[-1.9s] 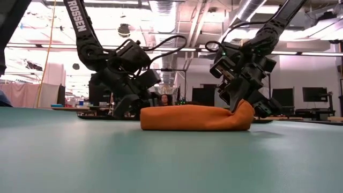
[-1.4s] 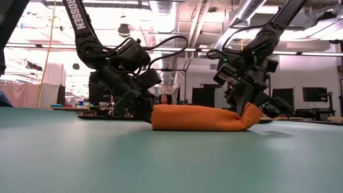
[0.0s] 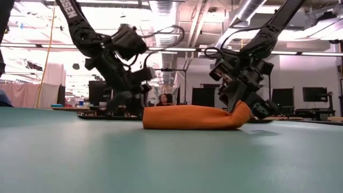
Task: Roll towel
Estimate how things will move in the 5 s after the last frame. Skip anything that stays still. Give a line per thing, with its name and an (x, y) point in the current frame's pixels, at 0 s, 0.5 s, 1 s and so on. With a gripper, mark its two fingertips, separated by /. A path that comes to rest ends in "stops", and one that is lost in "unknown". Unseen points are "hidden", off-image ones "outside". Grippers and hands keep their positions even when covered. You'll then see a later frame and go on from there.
orange towel: (197, 117) (195, 117) (194, 117) (194, 117) (196, 118) (199, 119) (198, 120) (202, 119) stops
left gripper: (150, 119)/(152, 117) (150, 120)/(153, 118) (163, 84)/(165, 82) (162, 97)/(165, 94) (161, 105)/(165, 102) (160, 118)/(163, 116) (161, 123)/(165, 122) stops
right gripper: (230, 113)/(234, 111) (227, 114)/(232, 112) (227, 115)/(232, 113) (228, 115)/(232, 113) (228, 115)/(233, 113) (229, 115)/(233, 113) (226, 117)/(230, 115) (229, 111)/(231, 108) (229, 101)/(223, 95) (229, 100)/(226, 96) (234, 105)/(232, 102)

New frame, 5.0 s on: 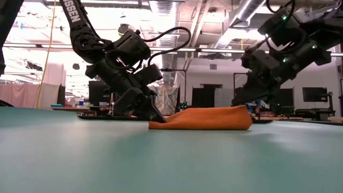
orange towel: (204, 119) (198, 122) (195, 122) (195, 124) (195, 123) (192, 123) (189, 123) (189, 121) (192, 118) (190, 121) (190, 118)
left gripper: (163, 123)/(167, 122) (162, 123)/(165, 121) (173, 95)/(176, 93) (170, 119)/(173, 117) (169, 122)/(172, 121) (167, 121)/(170, 120) (166, 121)/(169, 120) (164, 119)/(167, 118) (160, 118)/(164, 117) (159, 117)/(162, 116) (148, 112)/(151, 111)
right gripper: (234, 105)/(232, 102) (230, 122)/(227, 120) (230, 122)/(227, 120) (228, 121)/(225, 119) (223, 93)/(221, 90) (233, 123)/(225, 114) (227, 128)/(226, 118) (225, 123)/(227, 119) (226, 113)/(230, 111) (227, 124)/(230, 121) (230, 124)/(233, 121)

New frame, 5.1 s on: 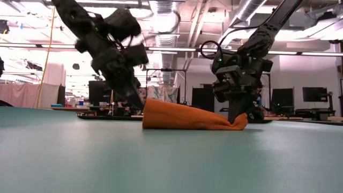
left gripper: (146, 112)/(148, 109) (151, 96)/(155, 93) (158, 107)/(161, 104) (151, 116)/(155, 114) (143, 120)/(148, 118) (143, 114)/(147, 112) (149, 116)/(153, 113) (157, 119)/(160, 117) (162, 122)/(166, 120) (160, 122)/(163, 120) (159, 122)/(163, 120)
right gripper: (230, 124)/(234, 121) (230, 124)/(234, 121) (230, 124)/(234, 121) (230, 124)/(234, 121) (229, 123)/(233, 120) (226, 121)/(230, 118) (225, 122)/(229, 118) (225, 123)/(228, 120) (223, 121)/(227, 118) (220, 109)/(222, 106) (220, 102)/(217, 98)

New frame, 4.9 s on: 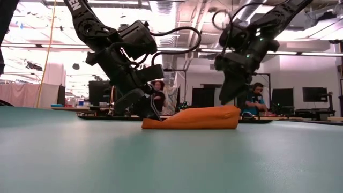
orange towel: (195, 118) (194, 119) (191, 120) (185, 118) (183, 117) (183, 118) (186, 121) (189, 121) (189, 120) (187, 120) (184, 122)
left gripper: (160, 122)/(163, 120) (159, 121)/(162, 120) (158, 119)/(161, 117) (151, 106)/(154, 104) (151, 100)/(154, 98) (169, 88)/(172, 86) (164, 110)/(166, 108) (158, 123)/(161, 121) (155, 123)/(158, 122) stops
right gripper: (222, 105)/(219, 100) (219, 105)/(216, 102) (222, 116)/(220, 112) (222, 120)/(219, 117) (222, 121)/(219, 118) (222, 121)/(219, 118) (222, 122)/(218, 118) (218, 110)/(216, 107) (218, 97)/(215, 93) (221, 122)/(212, 113) (220, 127)/(214, 115)

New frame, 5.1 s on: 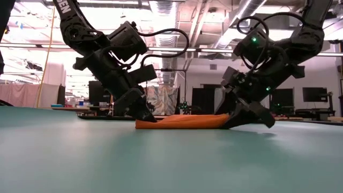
orange towel: (183, 122) (182, 122) (191, 122) (195, 120) (198, 118) (200, 117) (199, 118) (199, 118) (199, 119) stops
left gripper: (155, 123)/(158, 122) (155, 123)/(158, 122) (156, 123)/(160, 122) (152, 127)/(156, 120) (148, 130)/(153, 119) (149, 127)/(154, 114) (157, 113)/(161, 104) (165, 100)/(168, 94) (170, 103)/(173, 99) (164, 117)/(168, 114) (162, 121)/(166, 118)
right gripper: (220, 128)/(215, 115) (215, 127)/(218, 122) (225, 127)/(227, 122) (229, 125)/(231, 121) (233, 124)/(236, 120) (236, 123)/(239, 119) (235, 124)/(238, 120) (234, 124)/(238, 120) (234, 124)/(237, 121) (234, 124)/(237, 121) (231, 125)/(235, 121)

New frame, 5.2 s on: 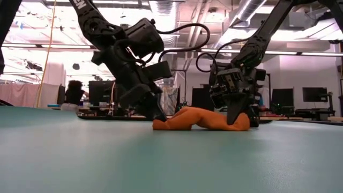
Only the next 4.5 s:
orange towel: (201, 119) (202, 121) (200, 121) (203, 120) (204, 120) (200, 120) (194, 121) (193, 122) stops
left gripper: (163, 122)/(167, 120) (158, 122)/(165, 119) (158, 122)/(165, 119) (158, 122)/(165, 120) (159, 122)/(165, 120) (156, 114)/(161, 112) (152, 105)/(155, 103) (154, 106)/(157, 104) (160, 114)/(163, 112) (165, 122)/(169, 120)
right gripper: (229, 125)/(233, 121) (230, 122)/(234, 118) (233, 118)/(239, 115) (225, 96)/(223, 93) (222, 101)/(220, 98) (222, 109)/(219, 106) (222, 116)/(218, 113) (221, 119)/(218, 116) stops

